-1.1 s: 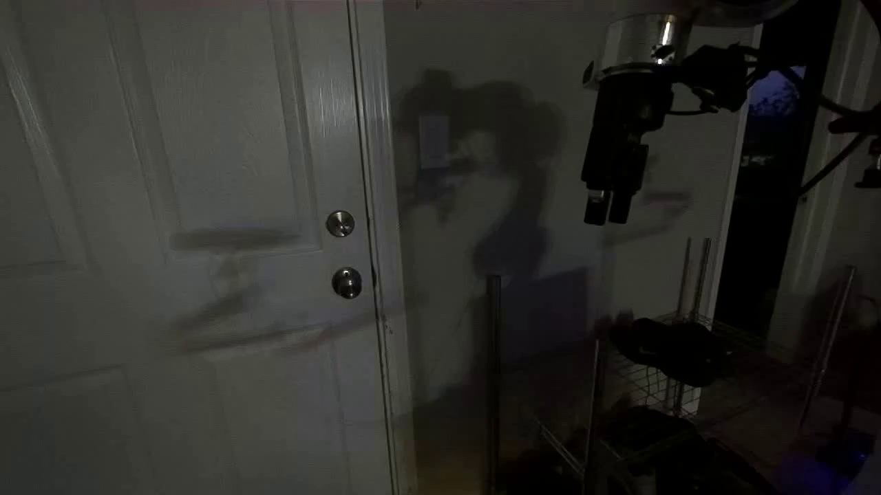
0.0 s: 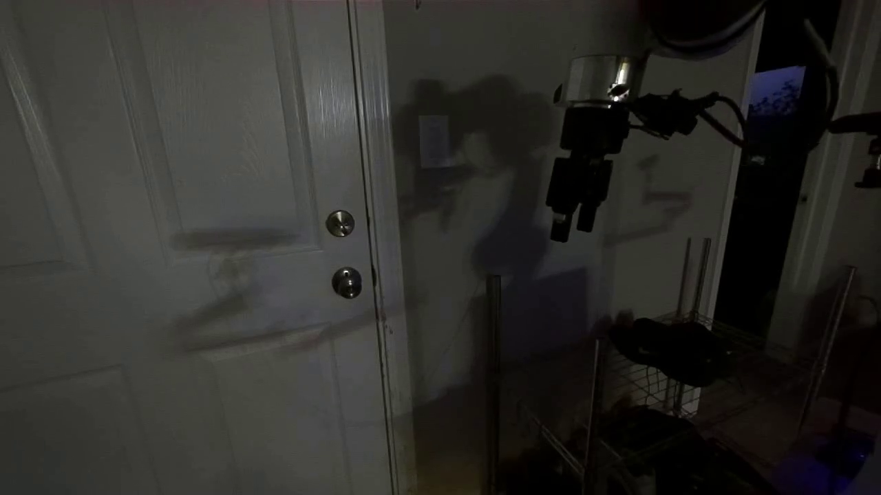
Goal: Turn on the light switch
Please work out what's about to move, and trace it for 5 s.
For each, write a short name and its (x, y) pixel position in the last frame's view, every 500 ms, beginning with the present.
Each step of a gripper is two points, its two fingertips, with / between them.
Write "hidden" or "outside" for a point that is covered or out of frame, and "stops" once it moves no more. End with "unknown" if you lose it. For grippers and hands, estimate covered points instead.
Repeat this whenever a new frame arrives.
black two-finger gripper: (559, 239)/(585, 230) (519, 215)/(531, 199) (479, 190)/(477, 169) (471, 174)/(461, 151) (467, 160)/(451, 137) (458, 155)/(440, 131) (454, 153)/(436, 129) (454, 153)/(435, 129) (449, 148)/(430, 126) (443, 142)/(425, 123) (438, 138)/(421, 120)

